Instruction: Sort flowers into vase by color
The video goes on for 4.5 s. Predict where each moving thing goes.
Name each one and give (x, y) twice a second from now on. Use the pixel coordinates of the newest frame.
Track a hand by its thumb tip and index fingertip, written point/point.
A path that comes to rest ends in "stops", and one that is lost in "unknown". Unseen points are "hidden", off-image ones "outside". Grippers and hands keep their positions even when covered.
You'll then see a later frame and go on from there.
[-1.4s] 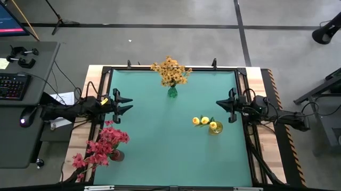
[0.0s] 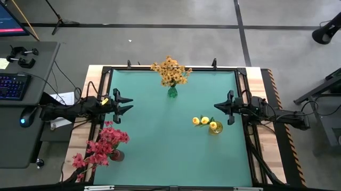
human hand: outside outside outside outside outside outside outside (9, 124)/(19, 112) (19, 115)/(28, 107) (19, 115)/(28, 107)

